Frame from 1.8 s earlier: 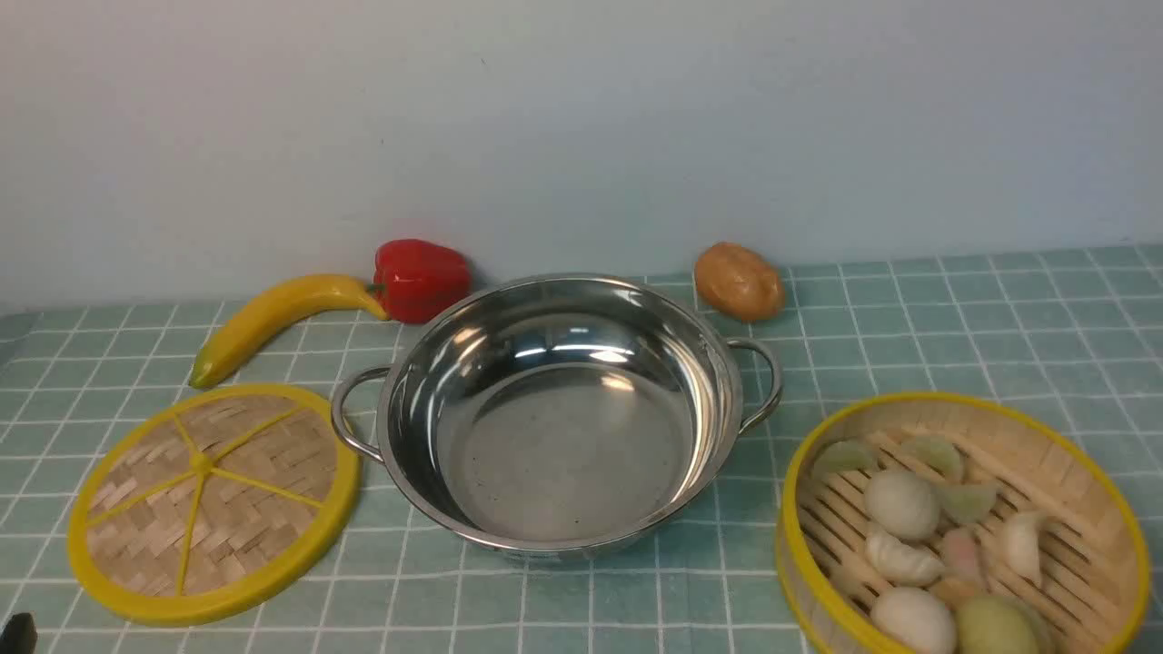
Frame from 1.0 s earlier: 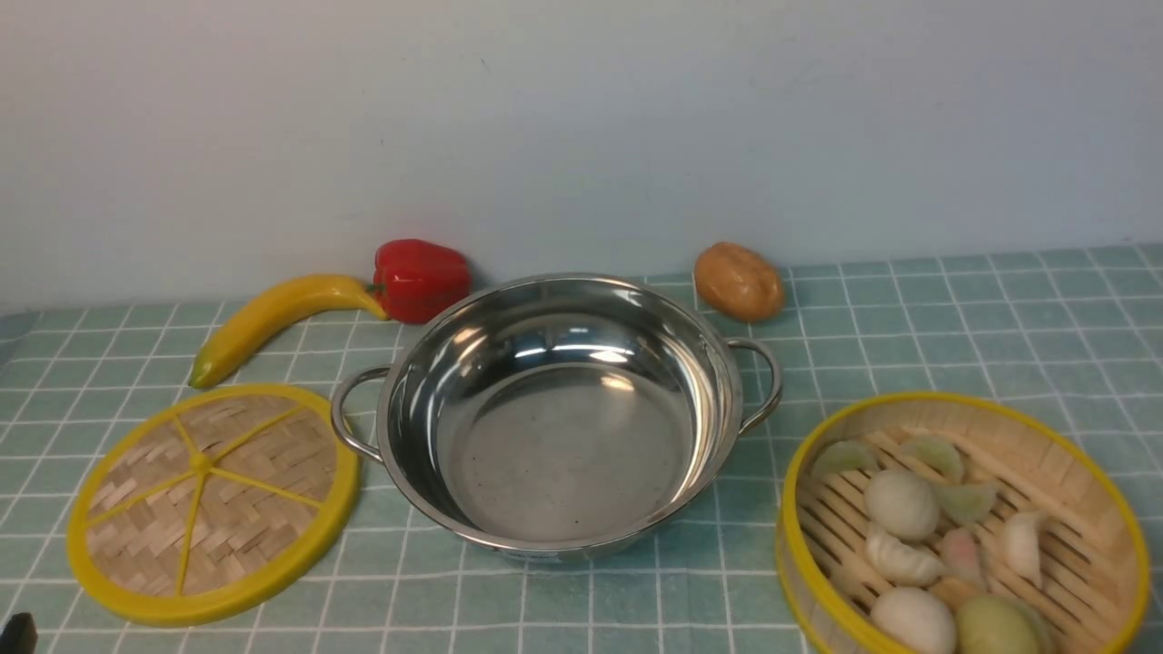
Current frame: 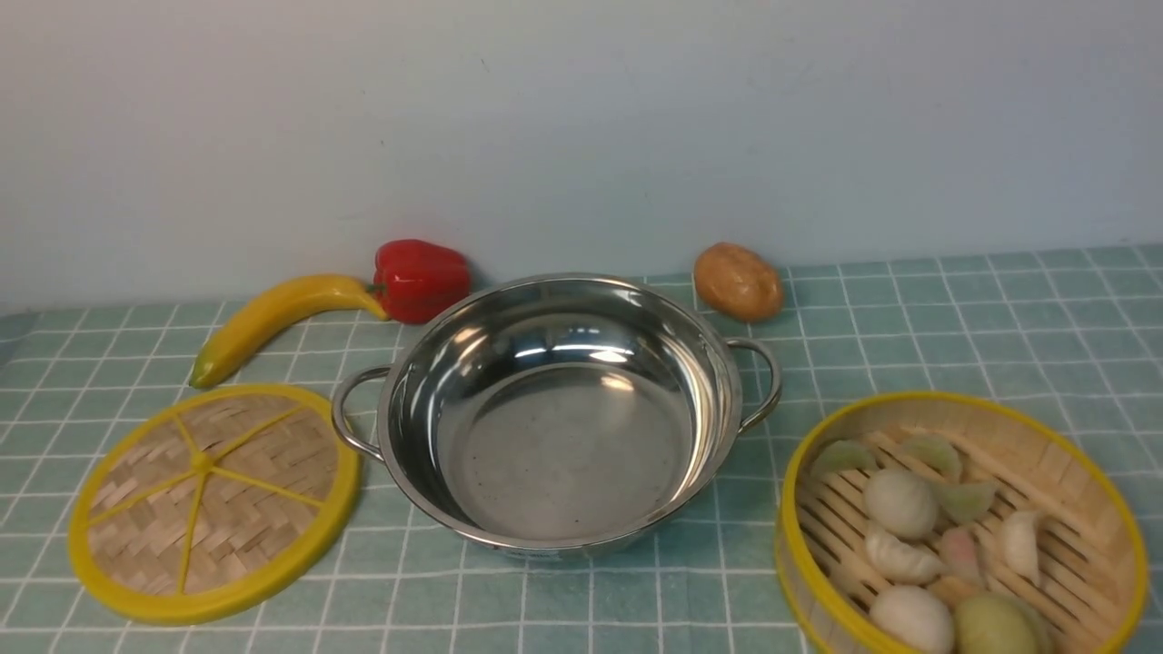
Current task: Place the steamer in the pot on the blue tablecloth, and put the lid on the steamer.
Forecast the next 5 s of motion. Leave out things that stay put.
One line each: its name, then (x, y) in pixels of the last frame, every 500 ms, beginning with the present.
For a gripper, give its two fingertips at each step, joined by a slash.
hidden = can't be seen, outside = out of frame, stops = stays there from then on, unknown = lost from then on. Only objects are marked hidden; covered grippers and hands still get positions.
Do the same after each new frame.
yellow-rimmed bamboo steamer with dumplings: (963, 540) (963, 540) (963, 540) (980, 534) (938, 506) (772, 459) (606, 411) (564, 405) stops
yellow-rimmed woven bamboo lid: (213, 503) (213, 503) (213, 503) (213, 503) (213, 503) (213, 503) (213, 503) (213, 503) (213, 503) (213, 503) (129, 452)
robot's left gripper: outside outside/(30, 519) (98, 579)/(164, 572) (117, 572)/(180, 565) (120, 568)/(183, 561) (83, 604)/(150, 600) (73, 590)/(140, 586) (123, 472)/(184, 465) (182, 424)/(235, 419) (177, 467)/(229, 463) (182, 460)/(199, 459)
robot's right gripper: outside outside (1137, 498)/outside (1107, 554)/(1131, 558) outside (705, 250)/(714, 248) (685, 358)/(693, 356) (657, 360)/(689, 354) (649, 152)/(720, 145) outside outside

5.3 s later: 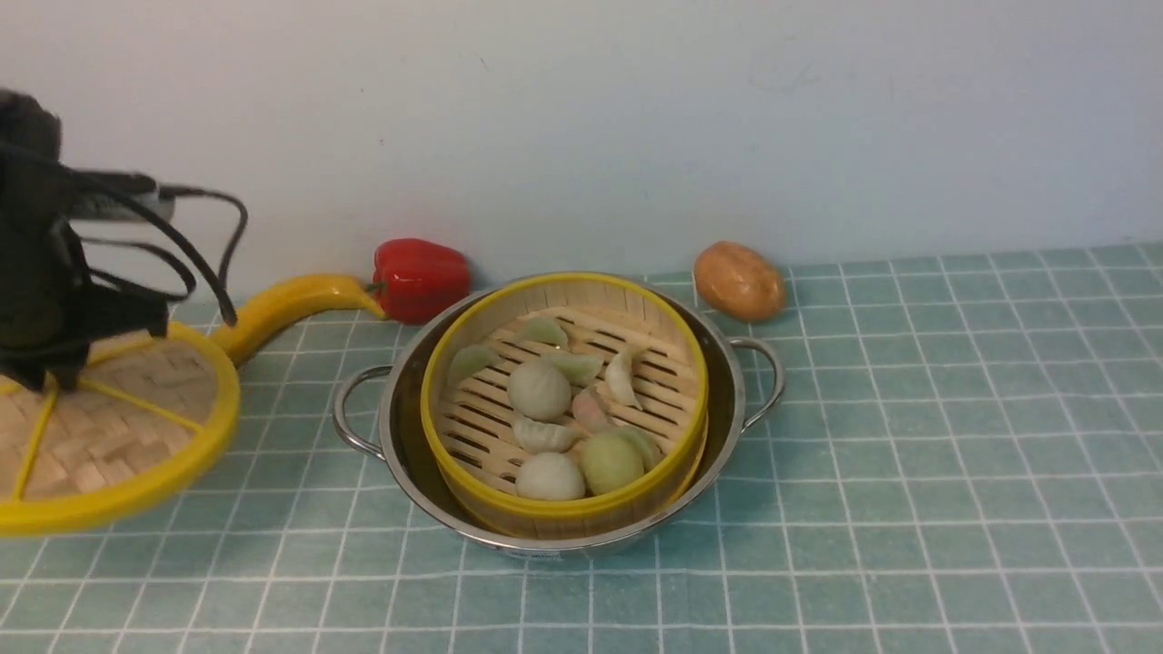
yellow-rimmed woven bamboo lid: (78, 421) (507, 314) (541, 371) (555, 380) stops
robot's left gripper: (58, 383)/(79, 383) (483, 273)/(500, 277) (532, 334)/(547, 339) (543, 348)/(559, 352) (546, 357)/(562, 362) (550, 341)/(566, 346) (554, 354)/(569, 358) (533, 267)/(588, 284) outside/(327, 14) (124, 424)/(125, 424) (102, 486)/(106, 489)

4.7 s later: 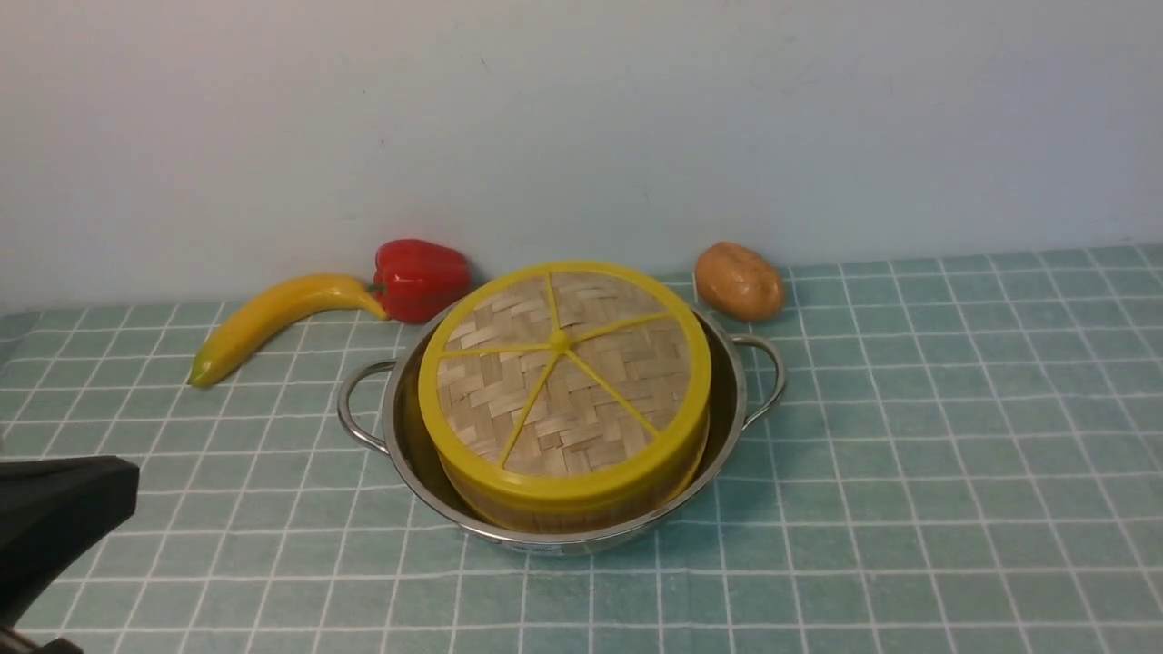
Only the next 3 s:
robot's left gripper: (118, 484)/(120, 484) outside outside outside stops

